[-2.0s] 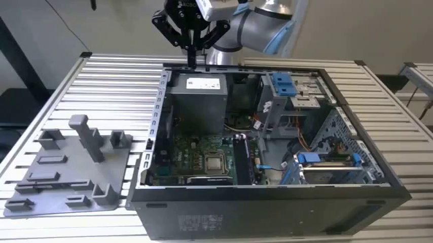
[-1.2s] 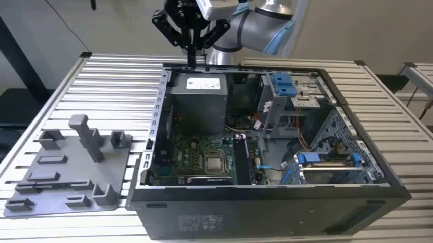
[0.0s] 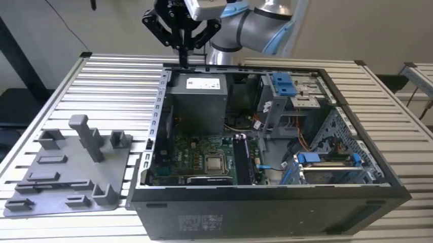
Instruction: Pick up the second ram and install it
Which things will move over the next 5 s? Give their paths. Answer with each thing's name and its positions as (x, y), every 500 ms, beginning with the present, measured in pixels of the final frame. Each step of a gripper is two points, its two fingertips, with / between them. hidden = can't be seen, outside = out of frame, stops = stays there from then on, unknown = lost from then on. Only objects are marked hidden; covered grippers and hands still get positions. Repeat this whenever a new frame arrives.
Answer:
gripper: (184, 64)/(184, 64) (179, 65)/(179, 65) (175, 65)/(175, 65) (172, 65)/(171, 65) (166, 66)/(166, 66) (161, 66)/(161, 66) (156, 67)/(156, 67) (150, 67)/(150, 67) (145, 68)/(145, 68) (140, 68)/(140, 68) (138, 68)/(138, 68)

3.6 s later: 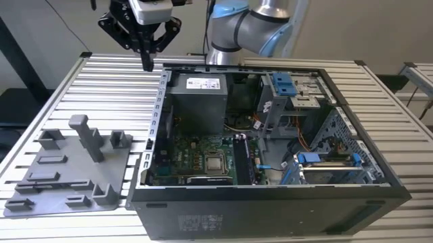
gripper: (149, 67)/(148, 67) (144, 68)/(144, 68) (139, 68)/(139, 68) (137, 68)/(137, 68) (133, 69)/(133, 69) (128, 69)/(128, 69) (123, 70)/(123, 70) (118, 71)/(118, 71) (113, 72)/(113, 72) (108, 73)/(107, 73) (102, 74)/(102, 74)

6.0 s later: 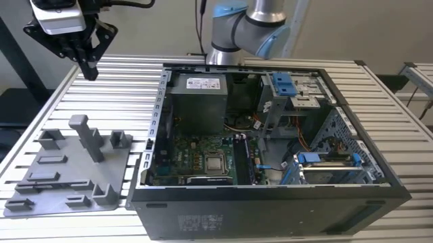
gripper: (91, 76)/(91, 76) (86, 77)/(85, 77) (79, 78)/(79, 78) (73, 78)/(73, 78) (66, 79)/(66, 79) (59, 80)/(58, 80) (51, 80)/(50, 80) (41, 80)/(41, 80) (34, 81)/(34, 81) (27, 81)/(27, 81) (22, 81)/(21, 81)

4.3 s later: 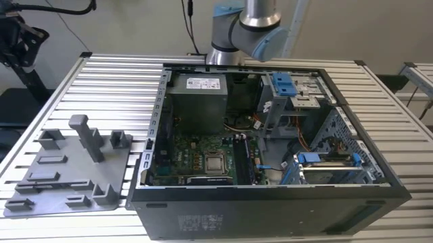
gripper: (30, 81)/(30, 81) (24, 81)/(23, 81) (19, 82)/(18, 82) (18, 82)/(17, 82) (18, 82)/(17, 82) (18, 84)/(17, 84) (17, 86)/(17, 86) (15, 89)/(15, 89) (14, 94)/(13, 94) (11, 99)/(11, 99) (10, 103)/(9, 103)

